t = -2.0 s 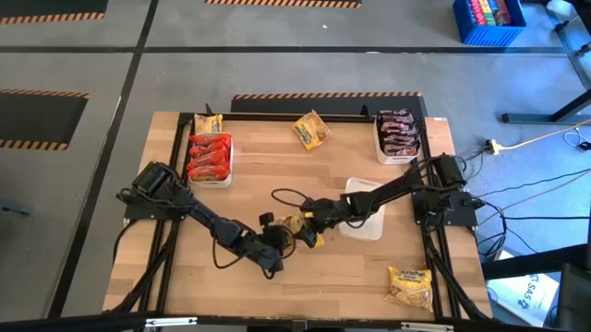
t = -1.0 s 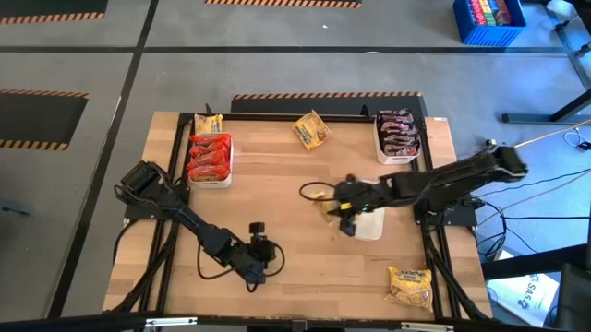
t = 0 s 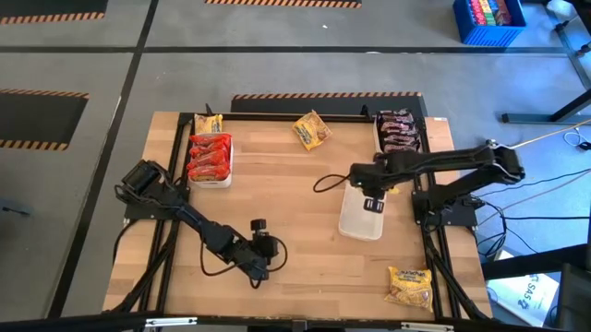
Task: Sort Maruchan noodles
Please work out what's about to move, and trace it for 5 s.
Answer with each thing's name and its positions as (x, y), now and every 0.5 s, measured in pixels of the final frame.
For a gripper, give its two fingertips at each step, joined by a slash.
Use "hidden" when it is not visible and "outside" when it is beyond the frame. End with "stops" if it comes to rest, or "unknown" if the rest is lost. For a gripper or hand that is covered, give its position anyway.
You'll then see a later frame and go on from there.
robot's right gripper: (369, 190)/(371, 184) (368, 196)/(369, 189) (361, 197)/(362, 191) (363, 198)/(363, 187) (363, 193)/(364, 180) (364, 195)/(365, 183) (364, 185)/(366, 173) (366, 187)/(369, 175) (368, 187)/(371, 175) (379, 228)/(382, 215) (407, 279)/(411, 267)

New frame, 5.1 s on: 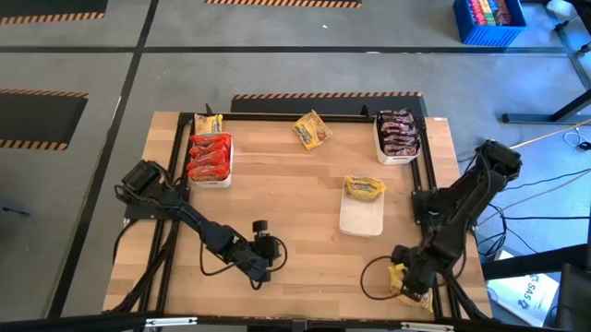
yellow Maruchan noodle packet: (410, 287) (402, 294) (365, 278) (330, 267) (320, 266) (325, 264) (302, 258) (292, 255) (301, 256) stops
robot's left gripper: (281, 245)/(281, 254) (282, 247)/(283, 256) (282, 247)/(283, 256) (285, 248)/(286, 257) (301, 264)/(300, 274) (307, 271)/(306, 281) (279, 237)/(281, 246) (280, 257)/(281, 266) (284, 255)/(285, 264) stops
robot's right gripper: (410, 286)/(415, 274) (402, 300)/(406, 289) (362, 275)/(368, 266) (328, 267)/(332, 257) (327, 276)/(328, 263) (343, 284)/(344, 270) (313, 281)/(314, 268) (301, 251)/(303, 237) (299, 233)/(302, 217) (303, 244)/(310, 226) (298, 255)/(305, 239)

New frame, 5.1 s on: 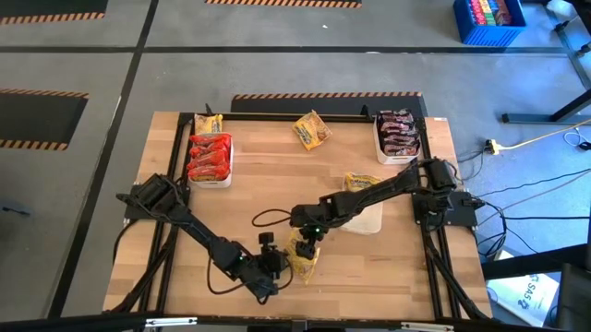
yellow Maruchan noodle packet: (302, 256) (302, 258) (303, 259) (301, 261) (299, 255) (311, 231) (340, 210) (362, 194) (361, 199) stops
robot's left gripper: (285, 255)/(286, 264) (285, 255)/(286, 264) (285, 256)/(286, 265) (283, 259)/(283, 269) (270, 263)/(270, 272) stops
robot's right gripper: (297, 256)/(304, 241) (296, 262)/(300, 249) (295, 264)/(298, 254) (296, 261)/(297, 258) (298, 251)/(298, 250) (312, 229)/(312, 227) (355, 196)/(355, 194) (363, 192)/(363, 190) (362, 194)/(362, 192) (363, 198)/(363, 196) (360, 201)/(360, 198)

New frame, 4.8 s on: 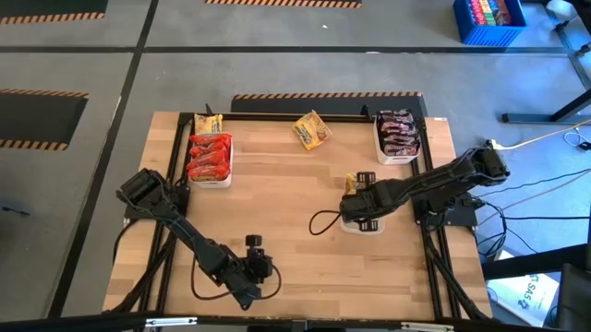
yellow Maruchan noodle packet: (312, 130) (312, 130) (312, 130) (312, 130) (312, 130) (312, 133) (309, 154) (303, 195) (302, 211) (300, 213) (297, 215)
robot's left gripper: (272, 259)/(272, 269) (272, 259)/(272, 269) (277, 255)/(276, 264) (283, 237)/(282, 246) (282, 213)/(283, 222) (284, 197)/(286, 205) (284, 200)/(286, 208) (270, 211)/(272, 218) (278, 215)/(281, 223) (281, 212)/(285, 219) (275, 195)/(280, 202)
robot's right gripper: (359, 200)/(359, 199) (361, 206)/(362, 196) (349, 200)/(350, 186) (328, 168)/(332, 156) (318, 140)/(325, 131) (313, 123)/(314, 123) (309, 148)/(310, 148) (298, 190)/(298, 189) (318, 180)/(319, 180) (318, 202)/(318, 201) (306, 233)/(306, 232)

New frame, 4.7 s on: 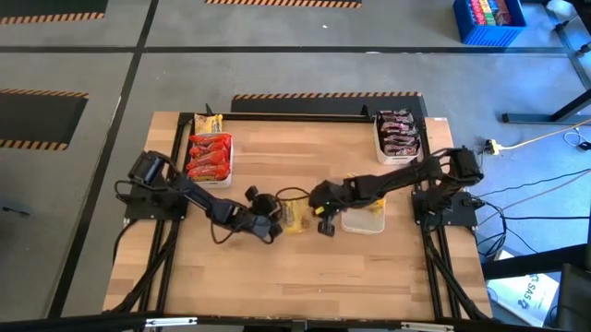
robot's left gripper: (279, 202)/(284, 208) (272, 197)/(277, 204) (282, 219)/(284, 227) (276, 206)/(279, 214) (276, 201)/(279, 208) (289, 219)/(291, 227) stops
robot's right gripper: (313, 215)/(313, 214) (305, 231)/(305, 230) (312, 182)/(313, 181) (314, 200)/(314, 199) (305, 220)/(305, 217) (297, 203)/(300, 186) (295, 195)/(298, 180) (296, 208)/(299, 196) (298, 213)/(302, 204) (299, 215)/(307, 208) (297, 224)/(303, 214)

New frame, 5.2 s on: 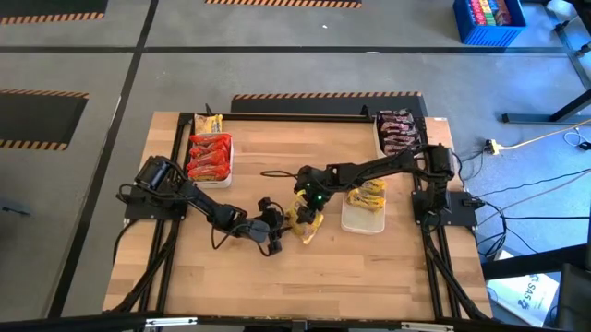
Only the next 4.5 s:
yellow Maruchan noodle packet: (304, 221) (306, 219) (326, 207) (367, 200) (366, 203) (367, 206) stops
robot's left gripper: (290, 219)/(292, 227) (286, 221)/(288, 230) (280, 222)/(281, 231) (280, 222)/(281, 231) (280, 222)/(281, 231) (280, 222)/(281, 231) (281, 222)/(282, 230) (292, 198)/(294, 207) (274, 135)/(278, 142) (224, 106)/(231, 109)
robot's right gripper: (297, 223)/(302, 215) (299, 222)/(301, 218) (321, 212)/(321, 206) (362, 208)/(362, 200) (362, 211)/(362, 203) (361, 214)/(361, 204) (359, 213)/(359, 197) (321, 198)/(321, 183) (318, 166)/(320, 154) (321, 162)/(322, 150)

